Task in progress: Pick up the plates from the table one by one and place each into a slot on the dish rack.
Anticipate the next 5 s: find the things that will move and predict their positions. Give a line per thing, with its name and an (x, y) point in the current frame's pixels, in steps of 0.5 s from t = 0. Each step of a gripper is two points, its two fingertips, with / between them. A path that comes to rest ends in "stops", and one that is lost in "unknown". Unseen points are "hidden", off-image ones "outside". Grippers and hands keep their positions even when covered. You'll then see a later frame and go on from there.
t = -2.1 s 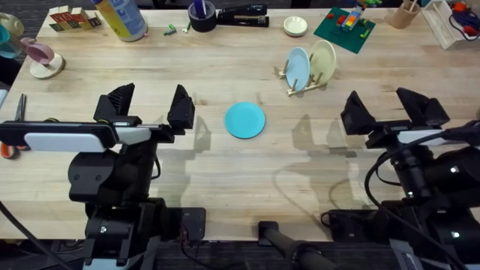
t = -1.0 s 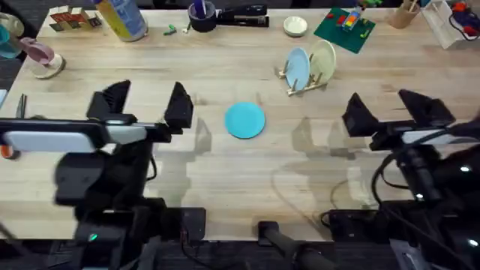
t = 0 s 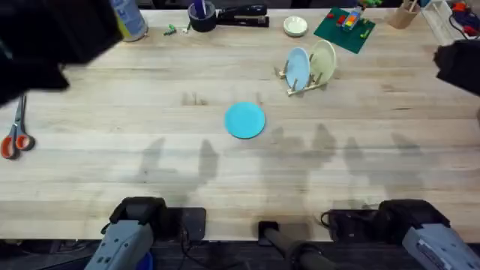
robot's left gripper: outside (90, 17)/(153, 7) (105, 33)/(159, 23) (132, 32)/(132, 32) (171, 45)/(171, 45) (208, 71)/(209, 71) (224, 99)/(224, 99) (229, 108)/(229, 108) (230, 115)/(230, 115) stops
robot's right gripper: (446, 50)/outside (419, 56)/outside stops

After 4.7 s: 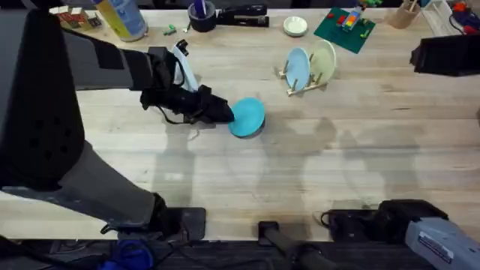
teal plate: (246, 117) (246, 117) (246, 118) (246, 118) (246, 118) (246, 118) (246, 118) (246, 117) (245, 117) (245, 116) (258, 115)
robot's right gripper: (420, 55)/outside (420, 55)/outside (378, 72)/(423, 69) (341, 78)/(375, 85) (291, 96)/(320, 107) (267, 101)/(294, 114) (247, 104)/(272, 116) (243, 106)/(267, 117) (247, 116)/(256, 120) (249, 117)/(249, 117) (263, 120)/(263, 120)

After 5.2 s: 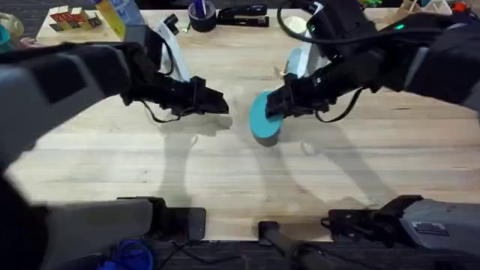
teal plate: (266, 114) (305, 102) (333, 69) (347, 42) (330, 30) (328, 38) (326, 39) (323, 45) (324, 46) (324, 48) (321, 53)
robot's left gripper: (226, 109)/(226, 109) (203, 118)/(203, 118) (158, 102)/(198, 103) (138, 103)/(184, 109) (133, 103)/(180, 109) stops
robot's right gripper: (271, 115)/(271, 115) (309, 103)/(309, 103) (343, 69)/(343, 69) (353, 43)/(353, 43) (335, 30)/(335, 30) (333, 37)/(333, 37) (331, 38)/(331, 38) (328, 44)/(328, 44) (328, 46)/(328, 46) (328, 48)/(328, 48) (325, 53)/(325, 53)

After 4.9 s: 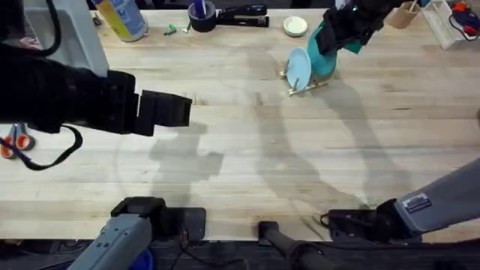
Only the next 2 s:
teal plate: (322, 52) (319, 59) (314, 63) (319, 63) (322, 62)
robot's right gripper: (326, 51)/(326, 51) (323, 56)/(323, 56) (321, 58)/(326, 56) (315, 60)/(332, 55) (318, 41)/(337, 35)

